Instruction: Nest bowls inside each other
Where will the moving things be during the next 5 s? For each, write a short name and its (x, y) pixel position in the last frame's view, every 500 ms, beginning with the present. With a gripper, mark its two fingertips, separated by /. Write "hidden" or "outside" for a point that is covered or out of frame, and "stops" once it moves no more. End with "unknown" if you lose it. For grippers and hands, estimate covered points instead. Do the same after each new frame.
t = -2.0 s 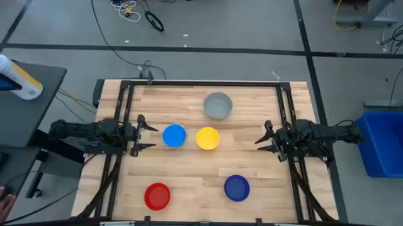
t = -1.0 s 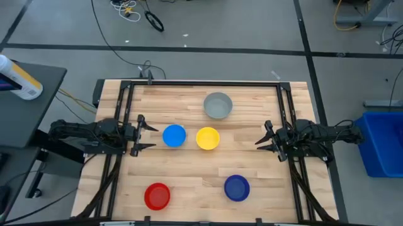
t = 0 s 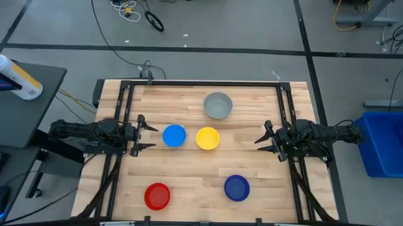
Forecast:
robot's left gripper: (159, 131)/(156, 144) (159, 131)/(156, 144) (159, 131)/(156, 144) (159, 131)/(156, 144) (159, 129)/(157, 141) (157, 120)/(157, 132) stops
robot's right gripper: (257, 150)/(254, 143) (257, 150)/(254, 142) (257, 148)/(254, 139) (256, 147)/(253, 138) (255, 142)/(253, 135) (253, 134)/(253, 128) (253, 135)/(253, 130) (252, 134)/(252, 128) (244, 134)/(245, 126) (227, 141)/(227, 130) (215, 142)/(216, 132)

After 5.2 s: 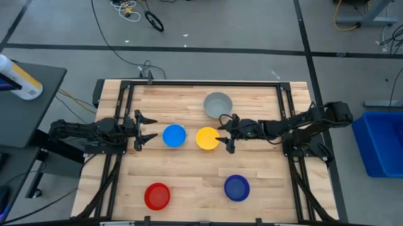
robot's right gripper: (216, 139)/(218, 129) (219, 138)/(221, 129) (219, 148)/(220, 138) (227, 173)/(226, 164) (233, 182)/(232, 173) (234, 180)/(234, 171) (235, 179)/(234, 172) (235, 179)/(236, 172) (236, 178)/(236, 172) (237, 178)/(237, 177) (235, 176)/(235, 176)

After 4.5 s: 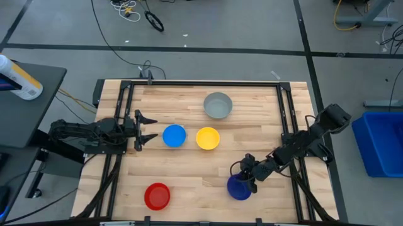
dark blue bowl: (239, 186) (238, 186) (235, 183) (228, 174) (225, 164) (232, 154) (242, 146) (250, 142) (258, 140) (261, 146) (256, 145)
robot's right gripper: (237, 178)/(237, 177) (235, 176)/(235, 176) (231, 173)/(231, 173) (225, 164)/(225, 164) (221, 152)/(221, 152) (231, 140)/(231, 140) (242, 131)/(242, 131) (252, 131)/(252, 131) (259, 127)/(259, 127) (261, 133)/(261, 133) (256, 132)/(256, 132)

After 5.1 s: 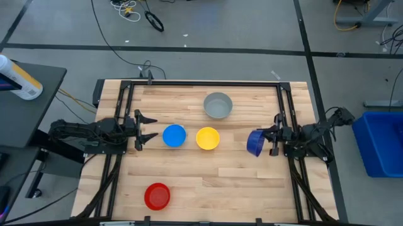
dark blue bowl: (256, 143) (253, 131) (249, 121) (244, 115) (232, 109) (222, 103) stops
robot's right gripper: (256, 130)/(256, 130) (255, 118)/(255, 118) (253, 110)/(253, 110) (248, 104)/(248, 104) (232, 98)/(232, 98) (224, 93)/(224, 93) (224, 94)/(224, 94) (222, 93)/(222, 93) (223, 94)/(223, 94) (222, 95)/(223, 95) (220, 97)/(220, 97)

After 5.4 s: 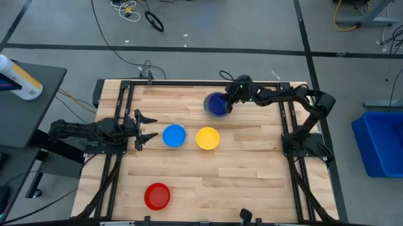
robot's right gripper: (220, 97)/(220, 97) (222, 99)/(222, 99) (221, 97)/(221, 97) (220, 99)/(220, 99) (221, 99)/(221, 98) (218, 103)/(219, 101) (218, 101)/(220, 97) (215, 101)/(218, 96) (210, 120)/(211, 114) (209, 133)/(210, 127) (211, 134)/(213, 127)

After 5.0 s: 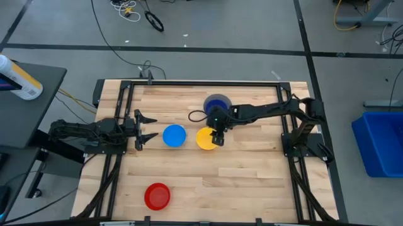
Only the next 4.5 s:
yellow bowl: (208, 138) (208, 138) (208, 138) (207, 138) (207, 138) (207, 128) (209, 112) (211, 108) (214, 108) (215, 108)
robot's right gripper: (211, 134)/(213, 127) (213, 135)/(214, 128) (212, 134)/(214, 127) (213, 132)/(213, 132) (210, 131)/(210, 131) (205, 122)/(205, 122) (211, 102)/(211, 102) (217, 92)/(217, 92) (219, 95)/(219, 95) (220, 98)/(220, 98)

